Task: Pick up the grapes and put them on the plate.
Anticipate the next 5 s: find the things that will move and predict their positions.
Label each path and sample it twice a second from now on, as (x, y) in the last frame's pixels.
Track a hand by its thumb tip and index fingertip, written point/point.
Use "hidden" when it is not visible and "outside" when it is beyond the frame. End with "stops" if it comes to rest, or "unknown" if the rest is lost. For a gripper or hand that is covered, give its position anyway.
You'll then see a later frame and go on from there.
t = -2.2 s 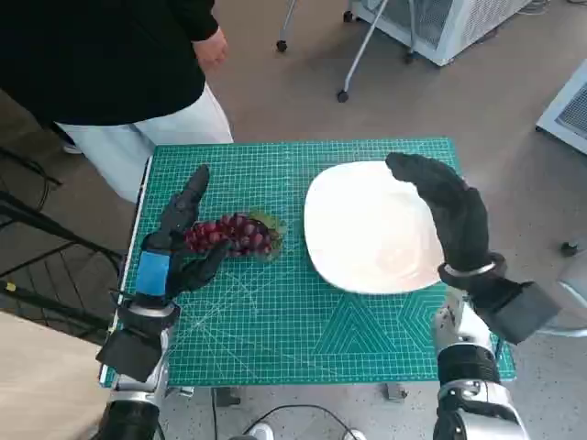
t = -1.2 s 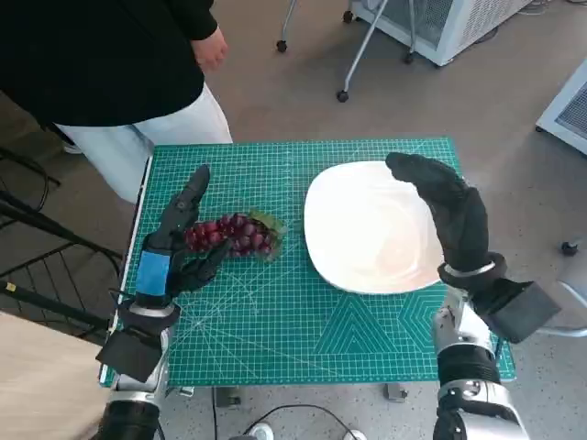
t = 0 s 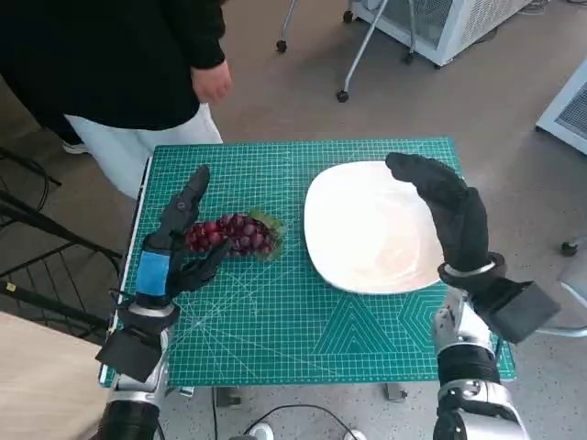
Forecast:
left black-gloved robot hand: (227, 243)/(205, 168) (227, 240)/(204, 165) (224, 235)/(200, 156) (225, 242)/(211, 160) (235, 247)/(238, 171) (240, 250)/(246, 183) (240, 253)/(245, 193) (241, 254)/(246, 198) (242, 255)/(248, 201) (243, 255)/(249, 203) (245, 250)/(251, 201)
human hand: (230, 85)/(224, 98) (230, 104)/(224, 115) (213, 106)/(207, 118) (170, 107)/(162, 119) (73, 102)/(61, 115) outside outside outside outside outside outside

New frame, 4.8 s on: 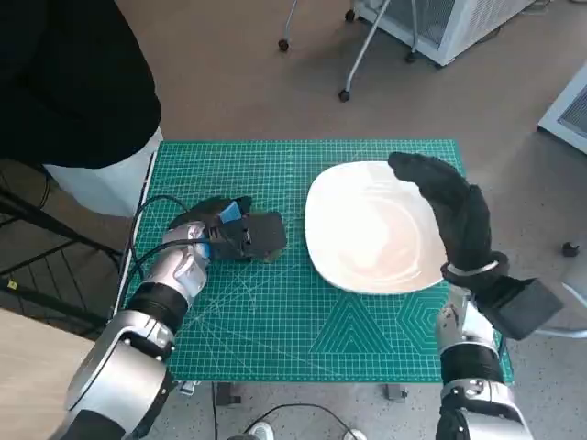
bunch of red grapes: (234, 234) (237, 226) (238, 227) (238, 228) (239, 226) (239, 224) (249, 207) (260, 207) (296, 207) (331, 207) (362, 210)
left black-gloved robot hand: (244, 254)/(249, 203) (247, 243)/(253, 200) (248, 242)/(254, 202) (249, 241)/(255, 204) (250, 238)/(257, 201) (251, 236)/(259, 197) (262, 217)/(271, 175) (271, 218)/(279, 175) (309, 217)/(317, 175) (346, 217)/(355, 176) (378, 219)/(387, 181)
right black-gloved robot hand: (475, 188)/(390, 159) (474, 188)/(390, 159) (474, 188)/(389, 159) (474, 189)/(389, 159) (482, 187)/(394, 156) (489, 184)/(400, 153) (490, 184)/(400, 153) (493, 184)/(403, 152) (498, 188)/(407, 152) (506, 193)/(414, 153) (525, 201)/(431, 155)

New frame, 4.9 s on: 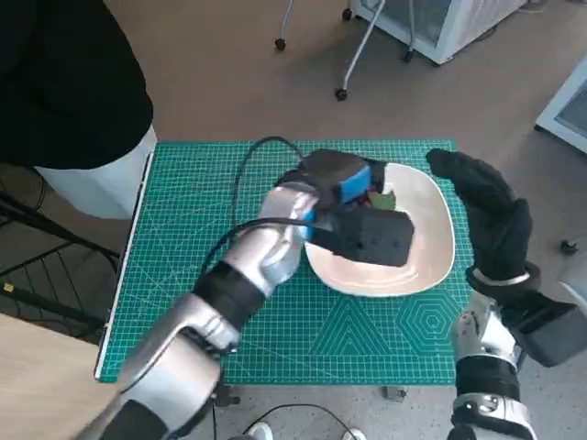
bunch of red grapes: (359, 210) (376, 213) (374, 220) (366, 232) (368, 240) (369, 245) stops
left black-gloved robot hand: (374, 218)/(383, 181) (393, 222)/(401, 185) (394, 228)/(402, 191) (389, 233)/(398, 192) (387, 226)/(402, 183) (379, 216)/(403, 169) (366, 200)/(391, 148) (340, 183)/(355, 123) (272, 178)/(269, 110) (241, 197)/(232, 122) (226, 207)/(209, 128)
right black-gloved robot hand: (522, 201)/(428, 156) (536, 204)/(441, 153) (537, 205)/(442, 153) (531, 202)/(437, 152) (526, 202)/(433, 153) (520, 201)/(429, 154) (512, 195)/(422, 153) (505, 192)/(416, 152) (497, 192)/(407, 154) (490, 191)/(401, 153) (484, 189)/(397, 153)

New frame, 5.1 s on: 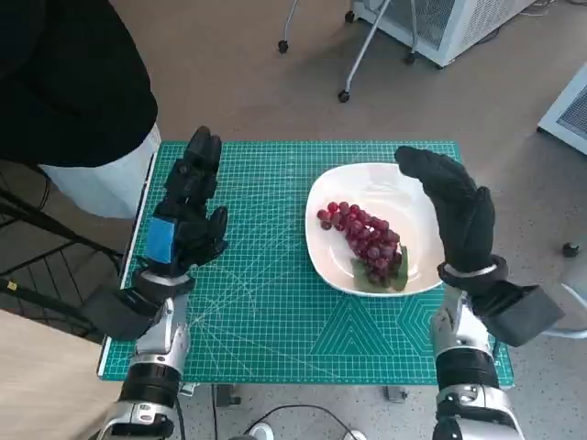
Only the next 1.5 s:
left black-gloved robot hand: (223, 208)/(205, 128) (223, 212)/(203, 131) (225, 218)/(204, 134) (228, 225)/(200, 138)

